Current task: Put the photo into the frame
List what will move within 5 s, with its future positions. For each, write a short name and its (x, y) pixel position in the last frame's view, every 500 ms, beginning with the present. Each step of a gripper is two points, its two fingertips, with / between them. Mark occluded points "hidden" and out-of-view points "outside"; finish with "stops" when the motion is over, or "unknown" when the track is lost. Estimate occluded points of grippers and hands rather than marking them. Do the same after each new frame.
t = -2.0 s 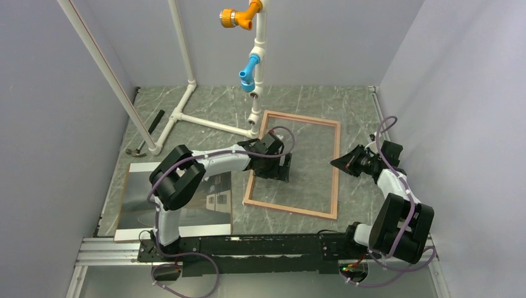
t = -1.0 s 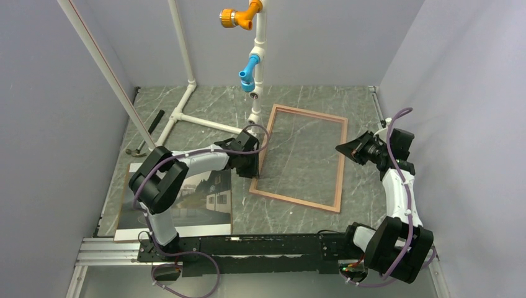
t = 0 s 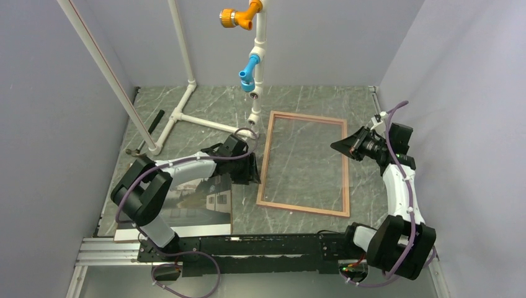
robot's left gripper: (249, 183)/(260, 182) (257, 179)/(262, 179) (261, 177)/(261, 177) stops
robot's right gripper: (332, 144)/(332, 144) (324, 138)/(324, 139) (323, 141)/(323, 142) (323, 145)/(323, 145) (323, 144)/(323, 144) (322, 143)/(322, 143) (321, 144)/(321, 144) (319, 144)/(319, 144) stops

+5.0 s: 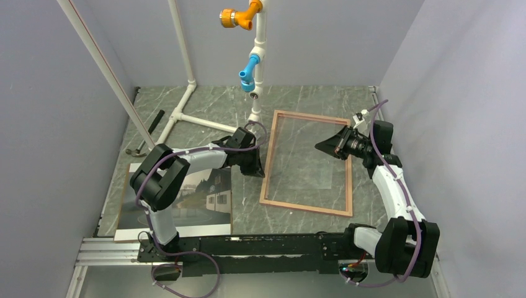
robot's right gripper: (316, 145)/(316, 146) (312, 146)/(312, 146) (316, 147)/(316, 147) (326, 156)/(326, 156) (329, 159)/(329, 159) (323, 155)/(323, 155) (317, 143)/(317, 143) (317, 143)/(317, 143) (322, 146)/(322, 146) (328, 152)/(328, 152) (329, 157)/(329, 157)

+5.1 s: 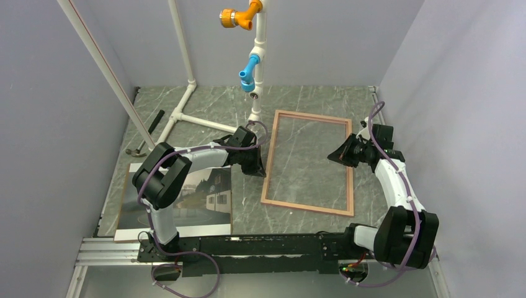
robot's right gripper: (328, 157)/(329, 157) (323, 149)/(323, 149) (324, 149)/(324, 150) (324, 151)/(324, 151) (325, 156)/(325, 156) (321, 146)/(321, 146) (318, 142)/(318, 143) (318, 141)/(318, 141) (319, 144)/(319, 144) (323, 148)/(323, 148) (325, 149)/(326, 149)

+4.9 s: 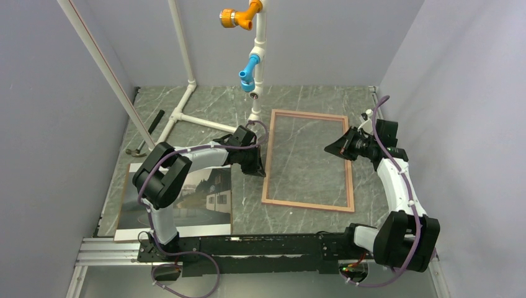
robot's right gripper: (325, 149)/(325, 149) (326, 149)/(327, 150) (323, 146)/(323, 146) (321, 145)/(321, 145) (324, 149)/(324, 149) (323, 151)/(324, 151) (328, 153)/(329, 153) (328, 157)/(328, 157) (327, 157)/(327, 157) (325, 158)/(331, 162) (320, 159)/(338, 169)

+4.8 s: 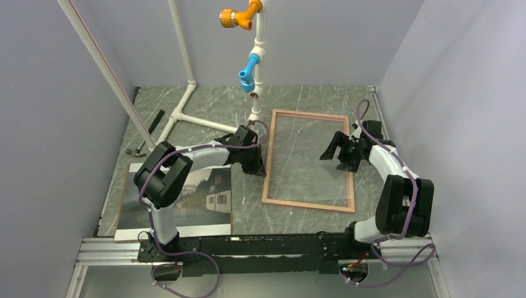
robot's right gripper: (321, 158)/(337, 167) (322, 163)/(340, 174) (326, 164)/(345, 174) (329, 164)/(348, 175) (330, 165)/(350, 175) (333, 163)/(354, 174) (333, 163)/(353, 173) (334, 151)/(355, 161) (334, 141)/(353, 151) (330, 137)/(349, 147) (330, 137)/(348, 146)

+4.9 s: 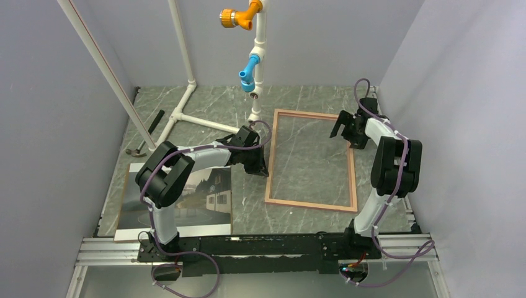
wooden picture frame: (311, 160) (310, 159) (309, 158) (304, 157) (300, 159) (299, 163) (301, 168) (302, 173) stops
clear glass pane: (311, 160) (310, 159) (309, 158) (304, 157) (300, 159) (299, 163) (301, 168) (302, 173) stops
robot's left gripper: (268, 175)/(268, 175) (267, 176)/(267, 176) (267, 176)/(267, 176) (264, 179)/(266, 179) (255, 179)/(269, 178) (253, 177)/(259, 177) (258, 180)/(258, 180) (254, 172)/(268, 174) (267, 167)/(282, 171) (265, 165)/(283, 171) (262, 162)/(281, 165)
robot's right gripper: (330, 137)/(348, 146) (329, 137)/(346, 145) (329, 138)/(344, 144) (323, 136)/(335, 142) (323, 138)/(334, 143) (325, 153)/(333, 157) (333, 167)/(342, 173) (335, 164)/(349, 174) (339, 166)/(356, 179) (335, 168)/(349, 180) (343, 167)/(352, 177)

